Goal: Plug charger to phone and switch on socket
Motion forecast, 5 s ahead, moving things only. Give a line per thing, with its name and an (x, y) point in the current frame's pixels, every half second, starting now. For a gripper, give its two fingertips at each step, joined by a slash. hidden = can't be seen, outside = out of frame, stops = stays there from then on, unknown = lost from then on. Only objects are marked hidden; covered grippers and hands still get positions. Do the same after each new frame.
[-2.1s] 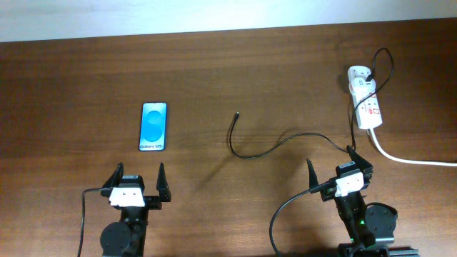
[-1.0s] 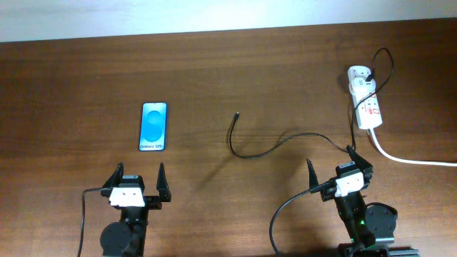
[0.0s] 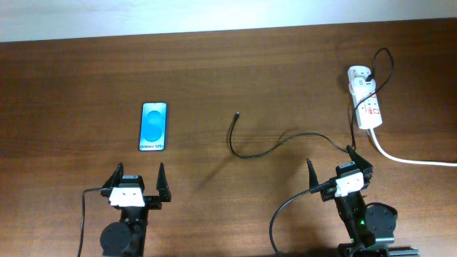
robot's left gripper: (122, 165)/(160, 164) (122, 164)/(160, 163) (120, 162)/(159, 160) (121, 161)/(159, 160) (121, 150)/(160, 151) (129, 131)/(167, 135) (137, 111)/(173, 117) (147, 113)/(181, 118) (147, 90)/(181, 94) (146, 104)/(178, 105) (136, 128)/(167, 127)

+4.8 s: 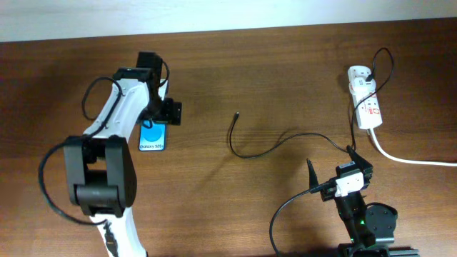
blue Galaxy phone: (153, 126) (153, 126) (153, 126) (153, 126) (153, 126) (153, 126) (153, 117) (152, 111) (153, 111) (156, 111) (159, 111)
robot's left gripper: (143, 123)/(175, 123) (138, 127)/(168, 127) (141, 129)/(170, 129) (141, 127)/(170, 128) (142, 126)/(167, 126) (142, 126)/(166, 127) (141, 113)/(166, 113) (141, 109)/(165, 108) (141, 109)/(167, 109) (145, 110)/(170, 109) (148, 111)/(173, 108)

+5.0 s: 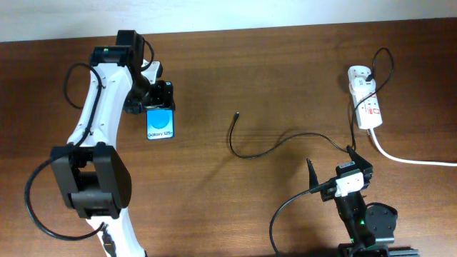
blue Galaxy phone: (159, 111) (169, 112) (179, 117) (191, 114) (204, 110) (209, 101) (204, 96) (199, 94) stops
robot's left gripper: (148, 111)/(173, 108) (160, 112)/(183, 104) (172, 122)/(191, 105) (190, 118)/(204, 96) (198, 115)/(209, 91) (207, 108)/(212, 79) (199, 105)/(202, 75) stops

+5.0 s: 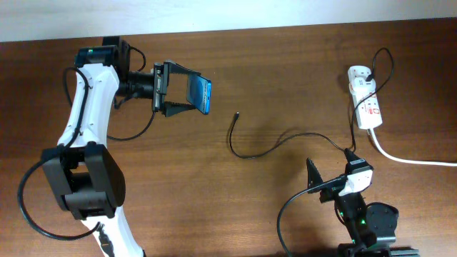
blue Galaxy phone: (199, 94) (199, 94) (199, 94) (199, 94) (198, 97) (196, 103) (194, 109) (200, 111) (206, 112) (207, 111) (210, 109)
robot's left gripper: (196, 104)/(199, 74) (196, 104)/(199, 74) (196, 104)/(199, 74) (196, 104)/(199, 74) (194, 107)/(198, 78) (180, 121)/(188, 95) (189, 122)/(197, 96) (193, 122)/(202, 97) (201, 123)/(210, 98) stops
robot's right gripper: (309, 159)/(344, 150) (313, 158)/(347, 150) (316, 139)/(351, 135) (327, 127)/(366, 121) (315, 110)/(350, 110) (269, 108)/(291, 111) (226, 103)/(245, 109) (206, 109)/(224, 114) (200, 112)/(214, 116) (205, 110)/(209, 112) (206, 109)/(206, 109)

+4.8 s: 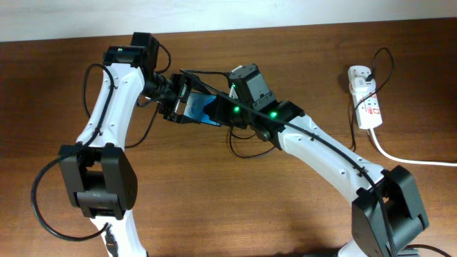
blue Galaxy phone: (207, 110) (215, 108) (223, 105) (247, 100) (274, 94) (273, 94) (269, 89) (273, 82) (272, 78) (272, 74) (273, 73)
robot's left gripper: (200, 122)/(209, 95) (202, 125)/(212, 91) (201, 120)/(213, 87) (200, 103)/(216, 74) (202, 98)/(218, 69) (203, 95)/(218, 67) (222, 78)/(238, 54) (247, 70)/(262, 45) (260, 75)/(276, 48) (265, 64)/(268, 59) (266, 63)/(267, 61)
robot's right gripper: (207, 109)/(207, 110) (209, 106)/(209, 106) (221, 105)/(221, 105) (256, 93)/(256, 93) (284, 94)/(284, 94) (278, 96)/(278, 96) (274, 90)/(274, 90) (277, 85)/(277, 86) (278, 79)/(278, 79) (273, 77)/(273, 78) (273, 76)/(273, 77)

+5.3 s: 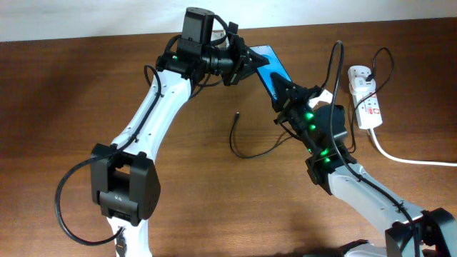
blue Galaxy phone: (273, 73) (270, 72) (247, 67) (214, 62) (189, 58) (175, 56) (163, 55) (152, 54) (147, 54) stops
robot's left gripper: (266, 62)/(267, 61) (265, 62)/(266, 61) (241, 55)/(241, 55) (210, 53)/(211, 52) (177, 46)/(177, 45) (164, 45)/(164, 44) (160, 45)/(160, 44) (141, 44)/(141, 43) stops
robot's right gripper: (273, 76)/(273, 77) (276, 71)/(271, 81) (279, 75)/(273, 91) (272, 92)/(275, 104) (265, 115)/(272, 121) (270, 96)/(279, 100) (248, 104)/(256, 106) (230, 118)/(237, 119) stops

